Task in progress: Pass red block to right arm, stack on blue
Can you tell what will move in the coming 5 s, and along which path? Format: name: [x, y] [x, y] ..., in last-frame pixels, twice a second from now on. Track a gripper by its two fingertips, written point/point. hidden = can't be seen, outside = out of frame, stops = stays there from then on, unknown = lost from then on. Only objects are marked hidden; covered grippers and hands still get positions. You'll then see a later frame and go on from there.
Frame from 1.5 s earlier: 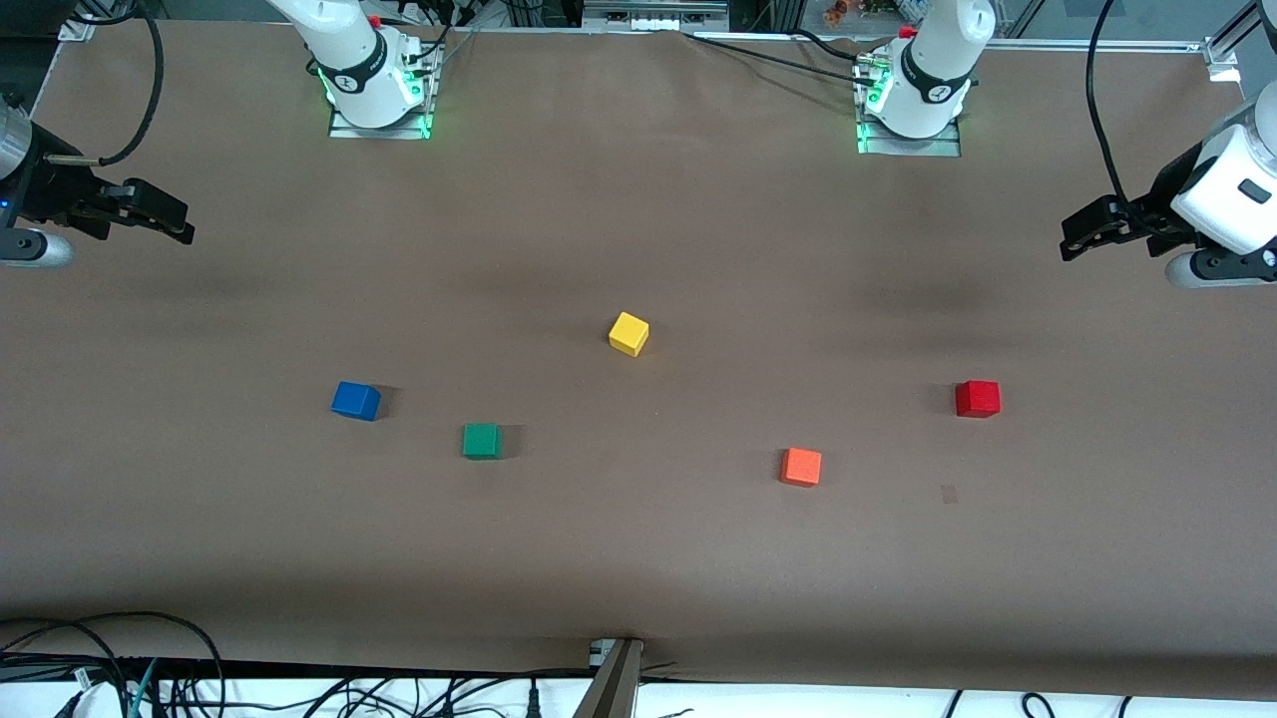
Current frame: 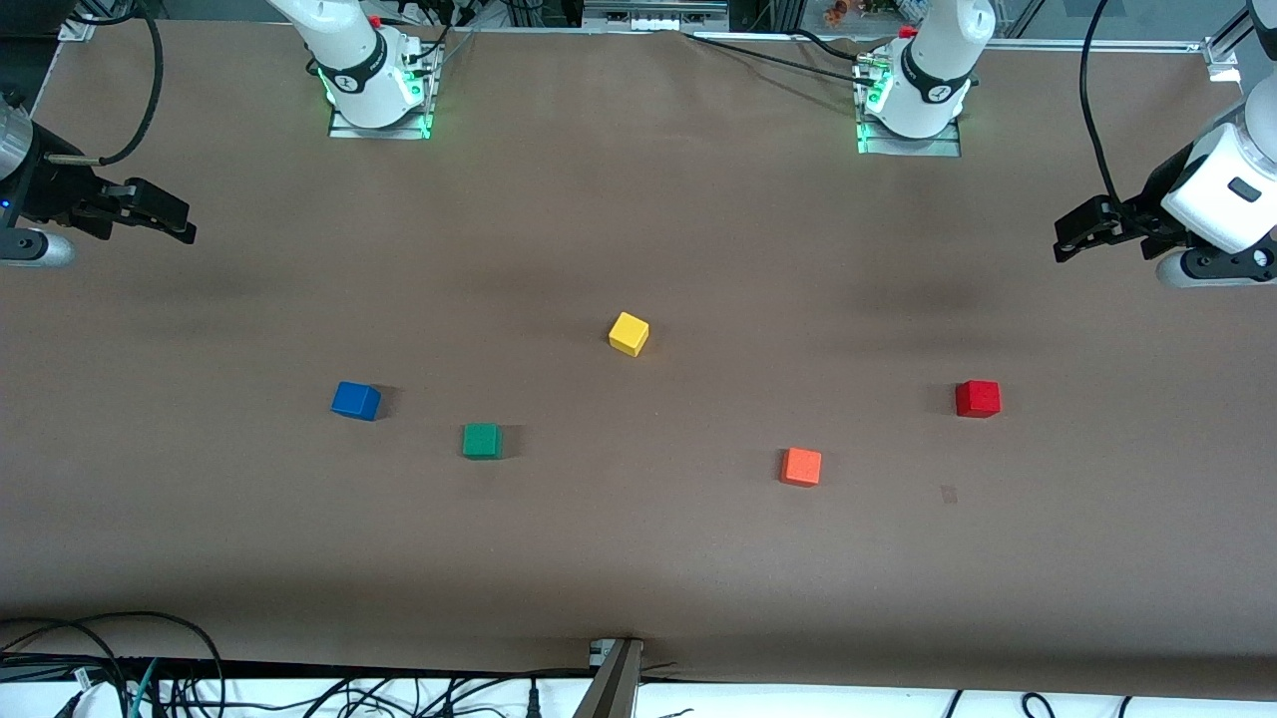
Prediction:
robot's left gripper: [1059, 253]/[1139, 251] [1057, 257]/[1137, 255] [1051, 258]/[1128, 257] [1050, 259]/[1127, 258] [1040, 267]/[1115, 265] [1037, 270]/[1111, 268] [1028, 300]/[1098, 295] [978, 354]/[1037, 349] [954, 385]/[1009, 381] [961, 396]/[1013, 394] [954, 396]/[1006, 394]

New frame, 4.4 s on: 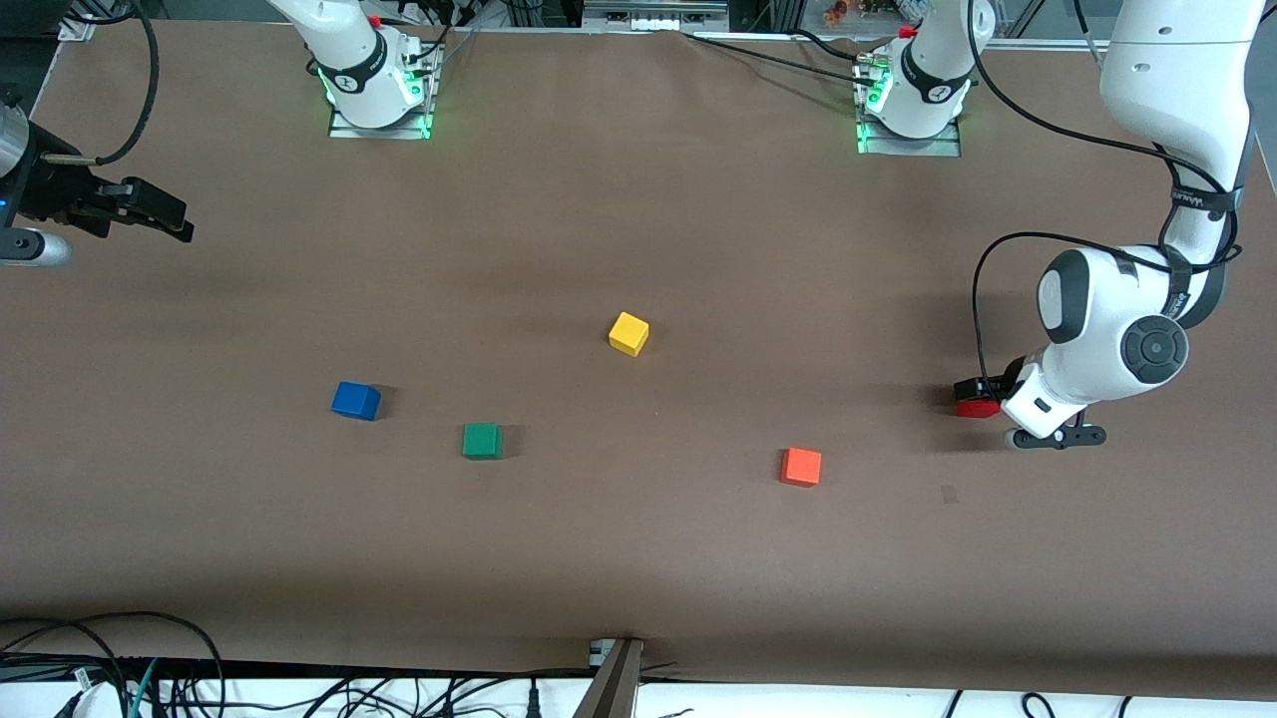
red block: [978, 399] [978, 399] [988, 405] [997, 411] [991, 411] [908, 410] [756, 371] [647, 344] [629, 334] [611, 323] [597, 315]
robot's left gripper: [959, 395]/[1013, 393] [955, 395]/[1008, 394] [963, 395]/[994, 396] [988, 403]/[1020, 412] [993, 394]/[1023, 418] [907, 390]/[923, 423] [752, 347]/[754, 384] [648, 323]/[648, 362] [605, 296]/[602, 336] stops
robot's right gripper: [111, 230]/[186, 235] [111, 230]/[187, 234] [106, 226]/[181, 232] [109, 222]/[183, 227] [157, 182]/[226, 184] [260, 198]/[308, 192] [381, 297]/[406, 299] [483, 340]/[496, 354] [540, 322]/[554, 333] [559, 302]/[571, 308] [580, 301]/[597, 306]

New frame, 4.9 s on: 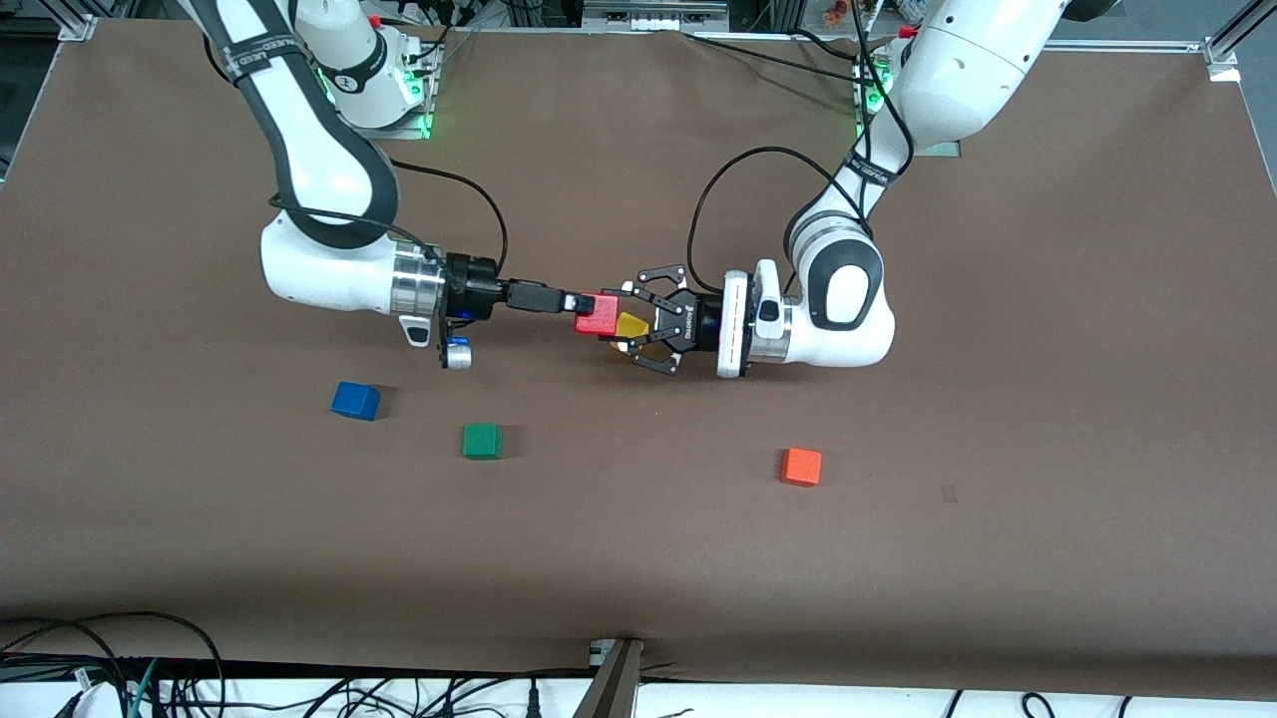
red block: [597, 315] [597, 316] [595, 318] [568, 331] [496, 348] [377, 369] [326, 383] [331, 388] [338, 390] stops
robot's left gripper: [602, 295]/[599, 334] [602, 295]/[599, 334] [609, 286]/[604, 336] [689, 303]/[682, 373] [837, 309]/[835, 381] [974, 292]/[988, 364] [1051, 241]/[1101, 303] [1092, 232]/[1163, 282] [1128, 238]/[1215, 281] [1085, 254]/[1171, 272] [1062, 269]/[1146, 283]
robot's right gripper: [576, 301]/[592, 305] [590, 306]/[601, 307] [589, 308]/[600, 309] [574, 316]/[587, 316] [489, 347]/[513, 345] [335, 363]/[367, 362] [310, 379]/[343, 379] [315, 383]/[349, 383] [323, 387]/[356, 387] [304, 390]/[360, 390] [227, 344]/[293, 350]

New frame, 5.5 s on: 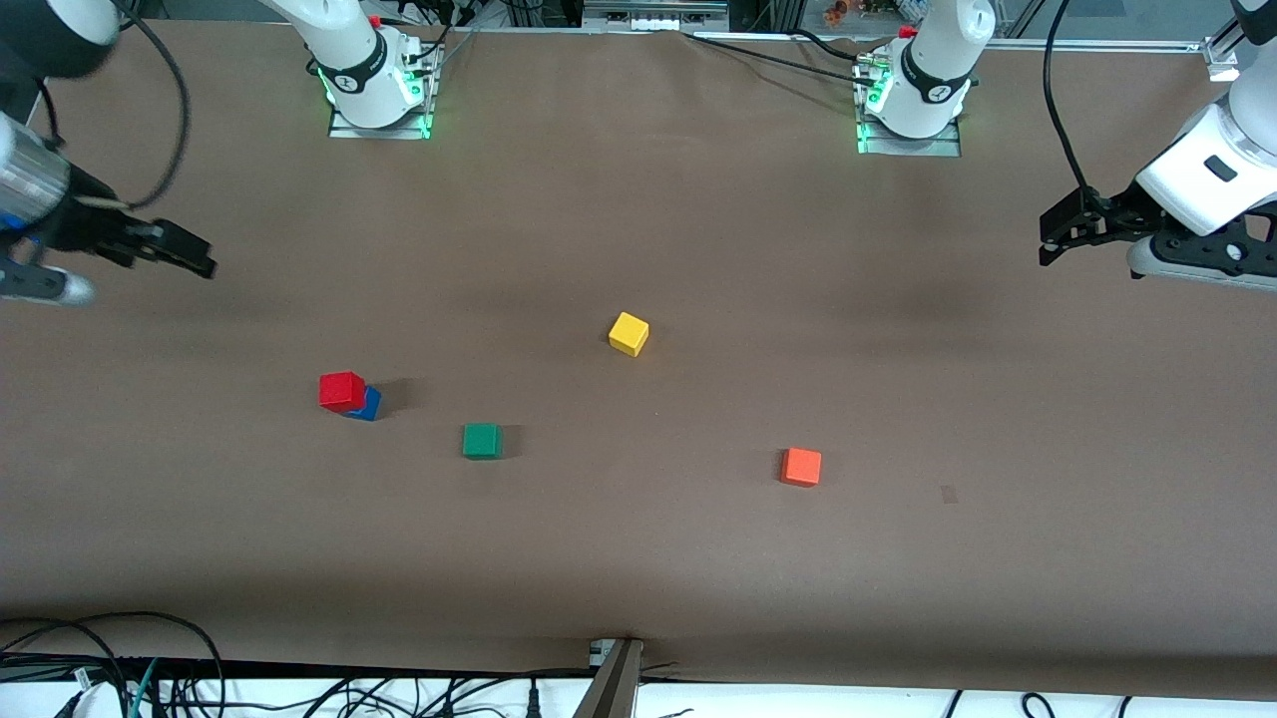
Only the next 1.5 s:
robot's right gripper: [137, 261]/[209, 272] [39, 219]/[108, 239] [11, 203]/[85, 216] unknown

